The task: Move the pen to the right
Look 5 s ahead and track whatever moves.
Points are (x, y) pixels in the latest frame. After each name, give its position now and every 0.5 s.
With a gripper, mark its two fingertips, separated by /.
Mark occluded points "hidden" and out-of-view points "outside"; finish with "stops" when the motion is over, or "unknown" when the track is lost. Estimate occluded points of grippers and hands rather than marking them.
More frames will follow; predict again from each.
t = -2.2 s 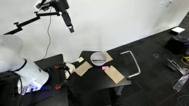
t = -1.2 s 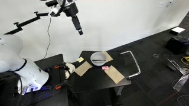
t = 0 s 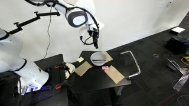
gripper: (97, 48)/(97, 41) (99, 53)/(98, 46) (99, 58)/(98, 51) (99, 58)/(98, 51) (99, 58)/(98, 52) (102, 58)/(101, 51) (102, 58)/(101, 52) (101, 59)/(101, 52) (101, 60)/(100, 54) (99, 63)/(99, 58) (99, 62)/(99, 60)

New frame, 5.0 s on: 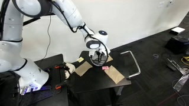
black pen: (99, 61) (99, 59) (98, 55) (99, 57) (98, 63) (98, 69) (98, 72) (99, 74) (100, 75) stops
gripper: (99, 62)/(99, 60) (99, 59)/(99, 59) (99, 56)/(99, 55) (99, 58)/(100, 57) (99, 64)/(99, 63) (98, 70)/(98, 69) (100, 74)/(100, 73) (100, 75)/(101, 74) (101, 77)/(101, 75) (100, 78)/(103, 72) (99, 73)/(102, 66)

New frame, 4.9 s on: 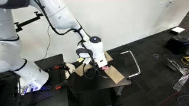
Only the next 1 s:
gripper: (99, 74)/(103, 66) (97, 69)/(101, 62) (99, 65)/(102, 57)

